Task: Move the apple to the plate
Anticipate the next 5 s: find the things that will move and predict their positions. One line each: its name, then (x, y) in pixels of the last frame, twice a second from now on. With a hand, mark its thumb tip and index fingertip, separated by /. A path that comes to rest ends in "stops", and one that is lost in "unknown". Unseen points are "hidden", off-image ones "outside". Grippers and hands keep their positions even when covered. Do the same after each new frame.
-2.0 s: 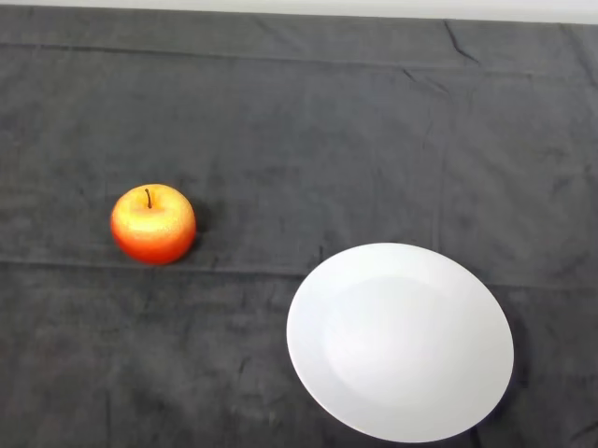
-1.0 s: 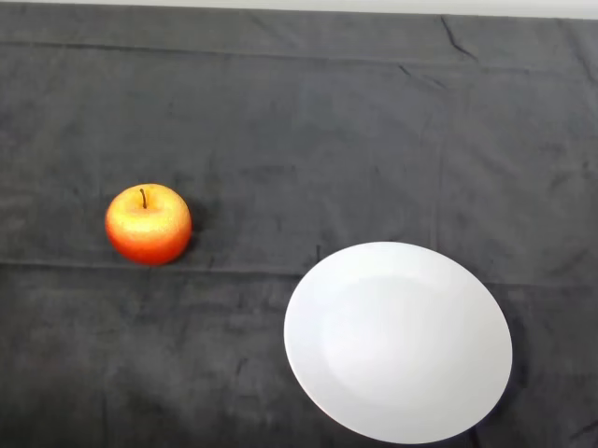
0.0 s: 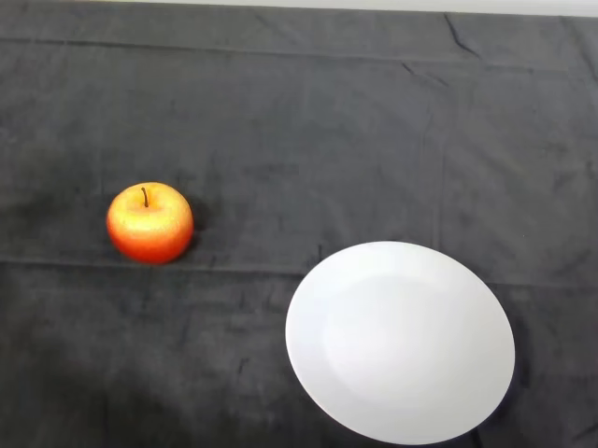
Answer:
red and yellow apple: (152, 223) (152, 223) (152, 223) (152, 223) (152, 223) (171, 230) (178, 232) (175, 226) (190, 216) (275, 187) (368, 199)
black robot hand: outside (50, 178)/(0, 47) (119, 216)/(0, 54) (160, 254)/(88, 68) (184, 281)/(138, 100) (199, 311)/(176, 134) (199, 279)/(207, 188) (198, 273)/(203, 180) (215, 262)/(216, 170) (292, 243)/(306, 136) (375, 259)/(413, 147)

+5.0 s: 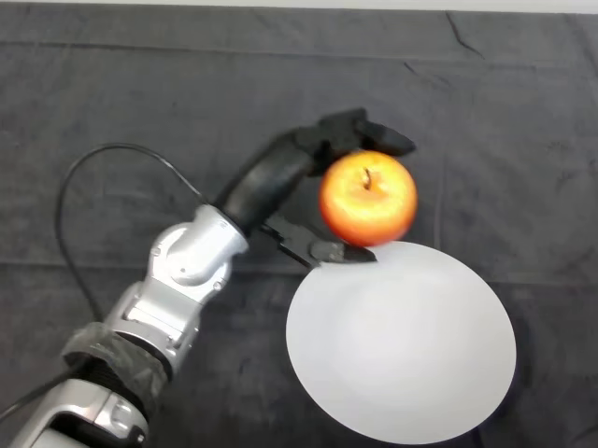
red and yellow apple: (368, 199) (418, 250) (409, 291) (407, 296) (411, 306) stops
black robot hand: (375, 259)/(413, 147) (416, 311)/(470, 204) (405, 350)/(461, 251) (402, 353)/(460, 259) (402, 368)/(468, 265) (404, 371)/(462, 204) (393, 375)/(459, 196) (342, 329)/(380, 133) (323, 290)/(344, 69) (236, 265)/(219, 49) (164, 240)/(93, 34)

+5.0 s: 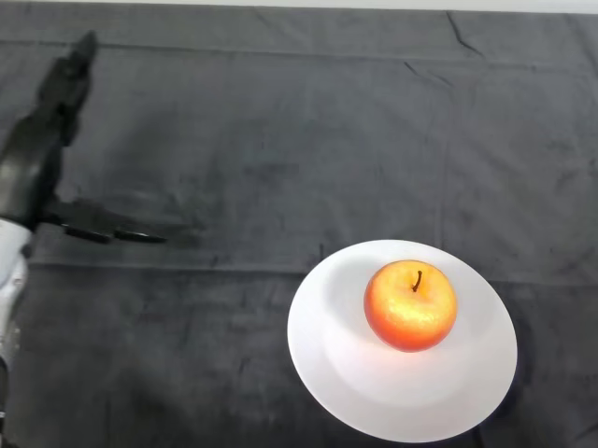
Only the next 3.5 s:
black robot hand: (164, 240)/(93, 34) (87, 198)/(0, 23) outside outside outside outside outside outside

